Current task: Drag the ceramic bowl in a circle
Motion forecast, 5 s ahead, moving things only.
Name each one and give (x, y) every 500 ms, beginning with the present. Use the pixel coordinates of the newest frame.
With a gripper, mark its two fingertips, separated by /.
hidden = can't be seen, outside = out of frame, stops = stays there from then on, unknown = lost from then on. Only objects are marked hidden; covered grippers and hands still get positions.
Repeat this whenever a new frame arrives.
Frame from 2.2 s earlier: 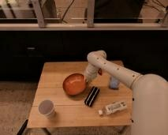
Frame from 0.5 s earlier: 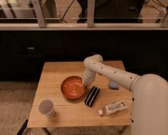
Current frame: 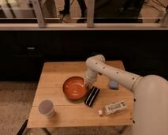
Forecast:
orange ceramic bowl: (75, 88) (70, 89) (64, 90) (60, 89) (60, 82) (59, 76) (65, 76) (72, 80) (76, 87) (73, 92) (68, 94)
robot's right gripper: (86, 90)/(85, 90) (81, 91)/(80, 91) (82, 91)/(81, 91) (69, 90)/(68, 90) (63, 81)/(62, 81) (70, 77)/(69, 77) (76, 77)/(75, 77) (83, 79)/(82, 79) (88, 86)/(88, 86) (85, 92)/(84, 92) (80, 95)/(79, 94)

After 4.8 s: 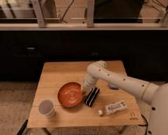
orange ceramic bowl: (71, 95) (65, 92) (63, 86) (67, 83) (74, 81) (79, 82) (79, 89) (69, 93) (62, 94) (60, 87) (63, 84)
robot's right gripper: (83, 95)/(82, 95) (77, 94)/(76, 94) (74, 88)/(73, 88) (76, 82)/(75, 82) (84, 81)/(84, 81) (90, 85)/(89, 85) (91, 92)/(90, 92) (84, 95)/(83, 95) (73, 94)/(72, 94) (71, 87)/(70, 87) (75, 83)/(74, 83)

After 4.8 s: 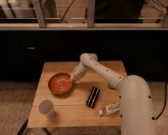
orange ceramic bowl: (60, 84) (67, 85) (74, 87) (80, 89) (70, 95) (63, 94) (60, 86) (67, 82) (77, 81) (82, 85) (79, 91)
black and white striped pouch: (93, 97) (93, 97) (93, 97) (93, 97) (93, 97) (93, 97) (93, 97) (93, 97) (93, 97) (93, 100) (93, 103)
robot's right gripper: (71, 84)/(71, 84) (81, 82)/(81, 82) (88, 85)/(87, 85) (92, 91)/(91, 91) (83, 95)/(82, 95) (74, 94)/(73, 94) (70, 85)/(69, 85) (77, 82)/(76, 82) (89, 82)/(89, 82) (94, 89)/(93, 89) (93, 93)/(92, 93)

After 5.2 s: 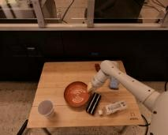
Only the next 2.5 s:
orange ceramic bowl: (77, 94) (68, 96) (64, 92) (65, 84) (71, 82) (77, 81)
robot's right gripper: (89, 94)/(88, 94) (77, 95)/(76, 95) (75, 91)/(75, 91) (75, 85)/(75, 85) (82, 83)/(81, 83) (87, 83)/(87, 83)

